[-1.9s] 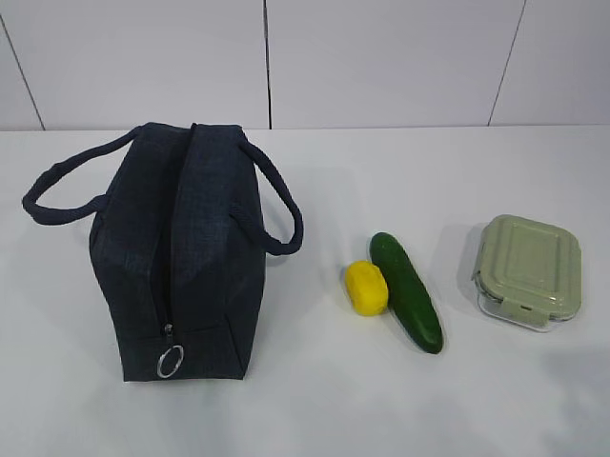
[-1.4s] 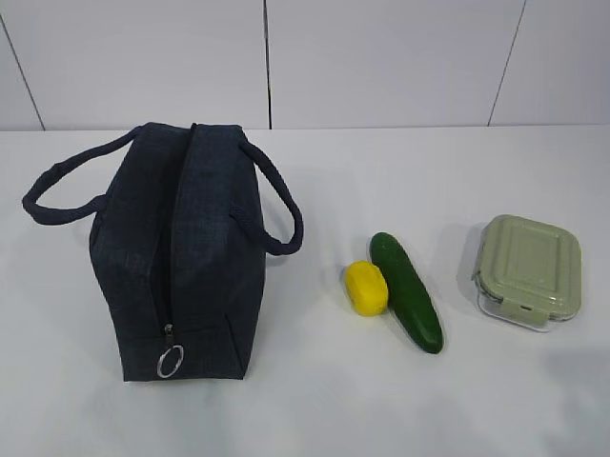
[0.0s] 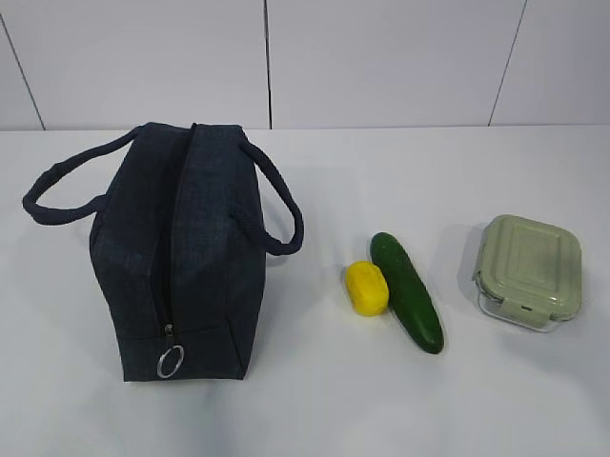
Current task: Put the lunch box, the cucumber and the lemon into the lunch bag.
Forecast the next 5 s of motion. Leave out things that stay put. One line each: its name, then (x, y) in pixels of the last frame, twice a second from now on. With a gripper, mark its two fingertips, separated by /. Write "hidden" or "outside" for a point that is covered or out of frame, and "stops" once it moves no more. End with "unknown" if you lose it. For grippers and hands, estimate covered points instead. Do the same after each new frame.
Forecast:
robot's right gripper: outside outside (596, 209)/outside (584, 184)/(606, 215) (589, 224)/(607, 252) outside outside (603, 247)/outside (588, 262)/(600, 298) (562, 259)/(575, 292) (559, 257)/(572, 290)

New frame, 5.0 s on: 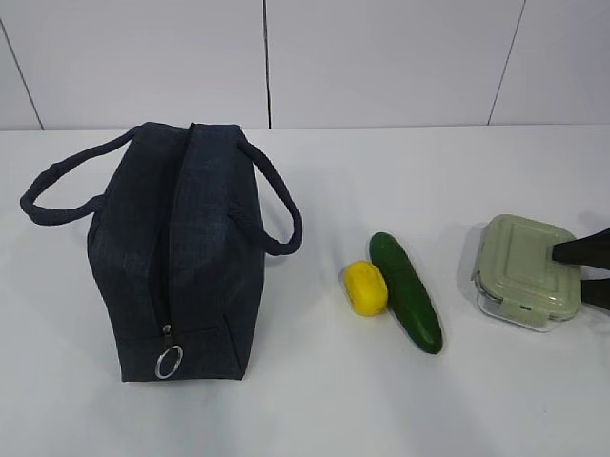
lunch box with green lid: (527, 272) (522, 270) (519, 269) (519, 269) (519, 269) (519, 269) (518, 269) stops
robot's right gripper: (559, 257)/(572, 290) (540, 260)/(554, 291) (540, 259)/(554, 291) (540, 259)/(554, 291) (540, 260)/(554, 291) (539, 260)/(553, 292) (541, 264)/(552, 291) stops

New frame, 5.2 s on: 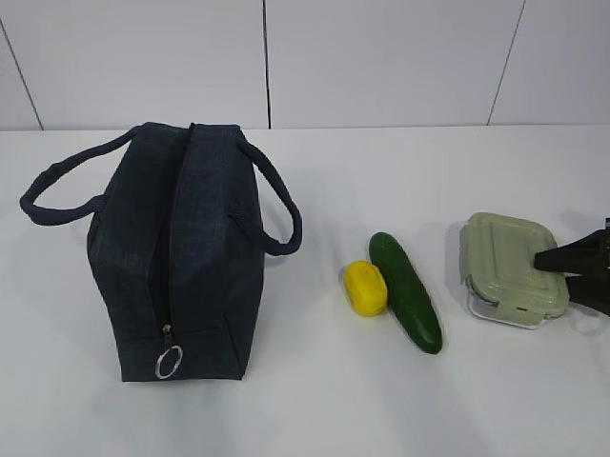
lunch box with green lid: (514, 270) (514, 269) (516, 271) (517, 271) (517, 271) (511, 271) (497, 272) (497, 272) (497, 271) (501, 267) (508, 253)
robot's right gripper: (541, 266)/(550, 289) (541, 267)/(550, 290) (543, 268)/(552, 292) (544, 268)/(554, 292) (545, 267)/(555, 291) (544, 267)/(554, 291) (526, 268)/(536, 292) (526, 269)/(536, 292) (526, 269)/(536, 292) (531, 258)/(542, 282) (537, 247)/(549, 271)

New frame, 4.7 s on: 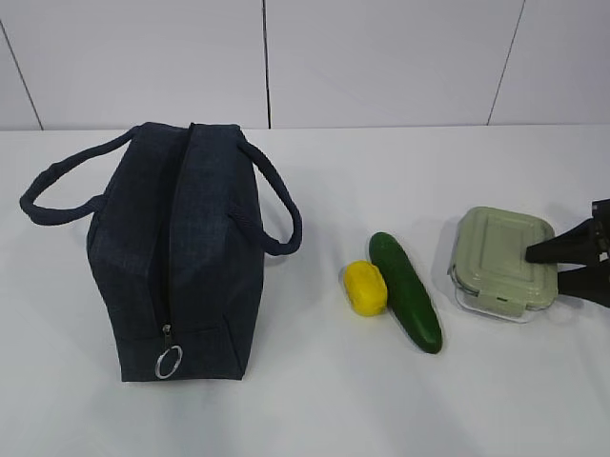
dark blue lunch bag: (175, 249) (175, 249) (175, 249) (175, 249) (175, 249) (175, 249) (175, 249) (175, 249) (175, 249) (170, 242) (157, 210)
lunch box with green lid: (503, 264) (510, 245) (498, 225) (485, 206) (455, 179) (417, 149) (377, 120) (333, 99) (300, 100) (265, 117) (267, 133)
robot's left gripper: outside outside outside outside outside outside outside (35, 174)/(65, 164) (98, 180)/(129, 165) (134, 178)/(135, 178) (167, 111)/(167, 111)
robot's right gripper: (532, 258)/(543, 282) (540, 239)/(552, 263) (507, 233)/(519, 257) (506, 207)/(518, 232) (507, 173)/(518, 200) (461, 136)/(471, 166) (406, 109)/(414, 141) (369, 89)/(378, 123) (338, 93)/(348, 128) (307, 111)/(318, 145) (295, 118)/(308, 152)

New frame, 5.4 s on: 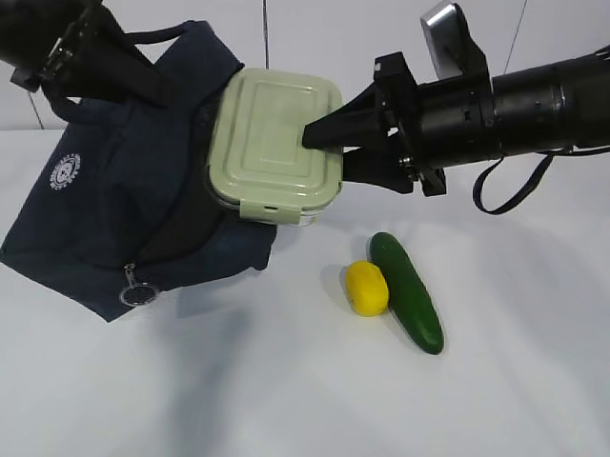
dark blue lunch bag: (145, 179) (200, 184) (225, 180) (220, 201) (208, 195) (200, 208) (201, 223) (201, 225) (201, 226) (190, 224) (176, 223)
lunch box with green lid: (274, 147) (263, 151) (249, 157) (230, 180) hidden (205, 200) (206, 210) (206, 212) (213, 234) (204, 236) (184, 236)
robot's left gripper: (166, 101)/(166, 100) (210, 90)/(211, 89) (242, 85)/(243, 85) (256, 120)/(256, 120) (255, 123)/(255, 123) (239, 127)/(239, 126) (242, 148)/(242, 147) (241, 149)/(241, 149) (239, 152)/(239, 152) (219, 150)/(219, 150) (174, 155)/(174, 155)
robot's right gripper: (307, 140)/(325, 166) (301, 143)/(317, 171) (275, 145)/(293, 173) (254, 181)/(270, 207) (236, 165)/(251, 189) (226, 191)/(241, 214) (228, 207)/(243, 230) (228, 207)/(243, 230) (223, 202)/(238, 228) (217, 197)/(231, 222) (214, 205)/(230, 229)

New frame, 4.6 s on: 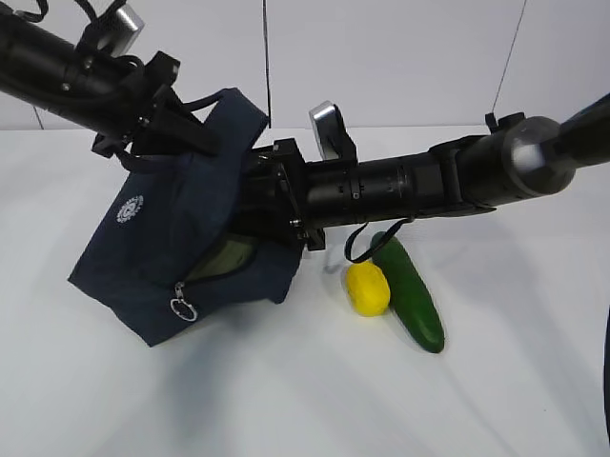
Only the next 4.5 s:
dark blue lunch bag: (189, 224) (174, 223) (168, 223) (163, 224) (159, 224) (155, 223) stops
lunch box with green lid: (202, 236) (182, 236) hidden hidden hidden hidden hidden hidden hidden hidden
green cucumber: (407, 292) (407, 292) (407, 292) (407, 292) (407, 292) (407, 292) (411, 293) (414, 295) (387, 261) (338, 201)
robot's left gripper: (214, 149)/(214, 149) (169, 158)/(169, 158) (142, 165)/(142, 165) (126, 179)/(126, 178) (113, 167)/(113, 167) (111, 168)/(111, 168) (107, 171)/(108, 171) stops
robot's right gripper: (216, 197)/(230, 222) (215, 204)/(231, 226) (251, 210)/(277, 223) (370, 230)/(404, 228) (400, 250)/(434, 244) (388, 264)/(419, 257) (392, 276)/(422, 268) (391, 285)/(421, 278) (402, 286)/(426, 280) (327, 192)/(352, 195)

